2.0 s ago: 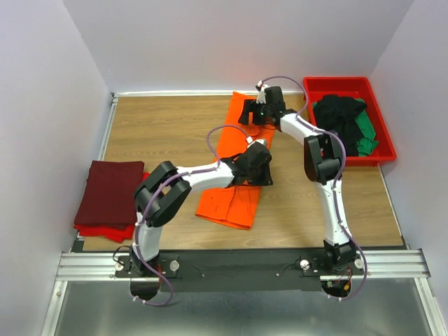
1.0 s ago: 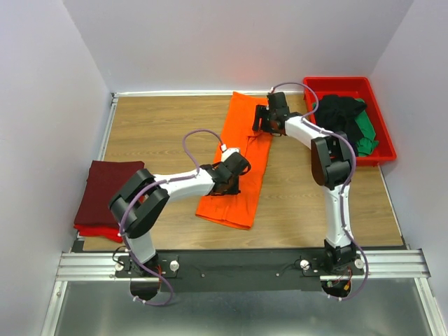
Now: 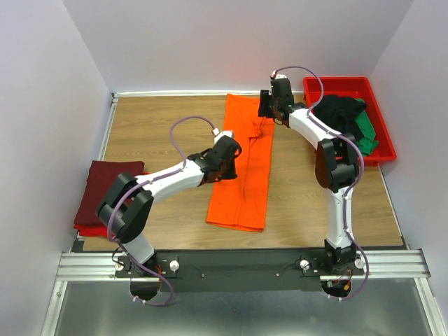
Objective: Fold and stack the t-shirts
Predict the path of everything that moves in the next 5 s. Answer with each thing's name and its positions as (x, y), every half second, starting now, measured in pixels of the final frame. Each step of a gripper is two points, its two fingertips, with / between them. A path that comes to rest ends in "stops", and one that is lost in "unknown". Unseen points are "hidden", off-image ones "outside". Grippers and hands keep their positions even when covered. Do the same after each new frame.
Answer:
robot's left gripper: (231, 174)/(236, 174) (218, 159)/(223, 158) (216, 157)/(221, 156) (214, 158)/(219, 157) (210, 158)/(215, 157) stops
robot's right gripper: (258, 112)/(269, 112) (251, 118)/(259, 118) (257, 129)/(261, 129) (259, 134)/(262, 135) (260, 136)/(265, 138) (259, 112)/(265, 115) (246, 119)/(253, 120) (249, 120)/(257, 119) (257, 121)/(259, 121) (265, 125)/(265, 125) (273, 128)/(275, 128)

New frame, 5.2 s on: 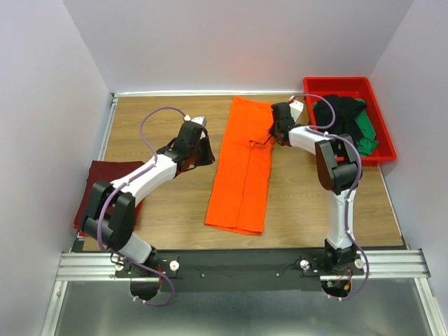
orange t-shirt: (244, 165) (244, 165) (244, 165) (249, 161) (251, 160) (251, 160) (251, 160) (250, 160) (249, 162) (249, 165) (249, 159)
robot's left gripper: (210, 159)/(214, 159) (210, 161)/(215, 160) (226, 178)/(230, 178) (233, 181)/(237, 181) (231, 175)/(238, 174) (211, 194)/(217, 192) (213, 210)/(221, 208) (218, 210)/(219, 210) (218, 215)/(218, 215) (219, 221)/(219, 221) (227, 191)/(227, 191)
robot's right gripper: (274, 130)/(280, 132) (274, 118)/(282, 122) (260, 116)/(268, 118) (254, 104)/(266, 106) (251, 95)/(270, 95) (265, 132)/(281, 137) (268, 191)/(282, 196) (271, 215)/(283, 220) (268, 219)/(276, 223) (270, 229)/(271, 229) (270, 197)/(270, 197)

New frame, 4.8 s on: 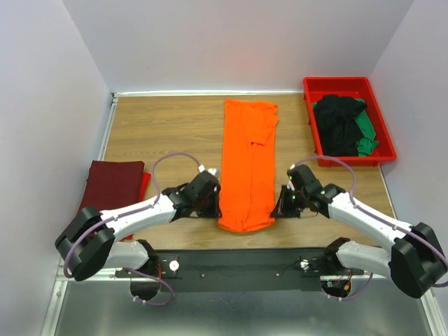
orange t-shirt: (249, 165) (250, 149) (251, 142) (251, 141) stops
robot's left gripper: (221, 214)/(221, 214) (229, 173)/(229, 173) (232, 151)/(232, 151) (228, 149)/(228, 149) (228, 143)/(228, 143) (218, 137)/(231, 132) (227, 146)/(227, 146) (240, 161)/(240, 161) (243, 149)/(244, 149) (235, 131)/(238, 130) (244, 137)/(245, 137)
robot's right gripper: (272, 216)/(272, 216) (271, 178)/(271, 178) (273, 154)/(273, 154) (272, 149)/(272, 149) (273, 144)/(273, 144) (268, 136)/(281, 141) (258, 144)/(266, 146) (255, 155)/(261, 156) (251, 147)/(258, 148) (254, 135)/(262, 136) (261, 139)/(269, 140)

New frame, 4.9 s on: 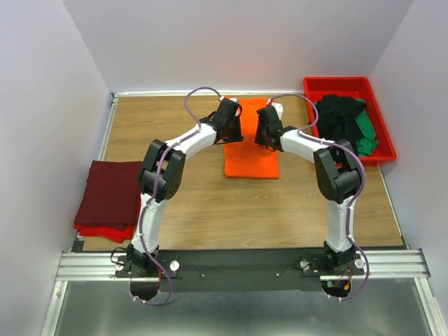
orange t-shirt: (251, 138) (253, 137) (254, 137) (254, 137) (253, 139) (247, 152) (242, 164) stops
robot's left gripper: (241, 139)/(242, 138) (246, 141)/(247, 140) (245, 140)/(248, 139) (243, 136)/(246, 135) (234, 142)/(237, 141) (224, 158)/(227, 157) (218, 170)/(221, 169) (211, 160)/(217, 159) (198, 198)/(210, 195) (203, 203)/(213, 201) (209, 205)/(216, 203)
robot's right gripper: (259, 138)/(266, 139) (264, 137)/(272, 139) (265, 134)/(273, 135) (265, 133)/(272, 134) (263, 136)/(271, 137) (258, 153)/(266, 154) (255, 163)/(263, 164) (255, 149)/(268, 151) (265, 191)/(275, 194) (265, 206)/(273, 210) (262, 207)/(269, 211)

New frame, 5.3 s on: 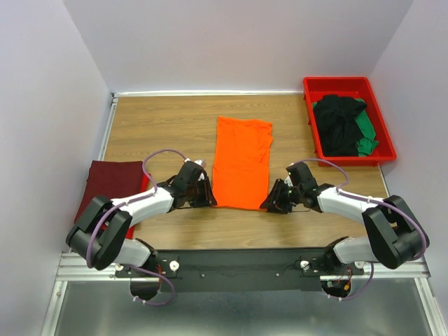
orange t-shirt: (242, 164) (242, 165) (242, 169) (241, 167) (241, 164) (241, 160) (243, 153) (244, 146) (239, 141) (240, 156) (246, 176)
robot's left gripper: (211, 204)/(217, 203) (215, 204)/(215, 204) (217, 208)/(217, 208) (217, 215)/(217, 215) (217, 182)/(217, 182) (214, 161)/(214, 161) (219, 147)/(219, 147) (222, 131)/(222, 131) (213, 125)/(213, 125) (215, 146)/(215, 146) (222, 166)/(222, 166)
robot's right gripper: (261, 207)/(267, 210) (265, 209)/(265, 209) (267, 211)/(267, 211) (272, 216)/(272, 216) (272, 184)/(272, 184) (270, 163)/(270, 163) (270, 147)/(270, 147) (270, 126)/(270, 126) (251, 118)/(251, 118) (257, 145)/(257, 145) (274, 160)/(274, 160)

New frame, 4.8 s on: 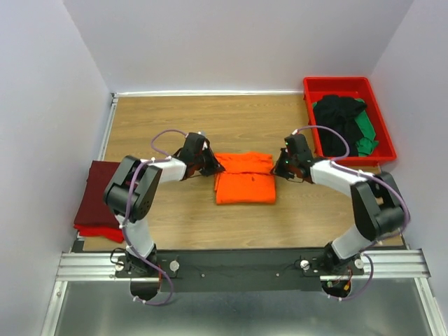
orange t-shirt: (245, 178) (248, 173) (241, 166) (234, 163) (234, 163) (237, 164) (246, 172) stops
robot's left gripper: (223, 168)/(223, 168) (220, 160)/(220, 160) (214, 158)/(214, 158) (198, 156)/(207, 149) (191, 153)/(194, 151) (202, 154)/(204, 152) (214, 153)/(218, 151) (209, 145)/(219, 141) (215, 154)/(224, 152) (219, 154)/(226, 152) (224, 152)/(224, 152)
robot's right gripper: (272, 171)/(272, 171) (270, 148)/(270, 148) (259, 140)/(259, 140) (243, 126)/(256, 129) (237, 138)/(252, 139) (246, 160)/(261, 161) (259, 163)/(275, 165) (258, 144)/(274, 146) (264, 145)/(277, 147) (264, 149)/(274, 151) (268, 147)/(268, 147)

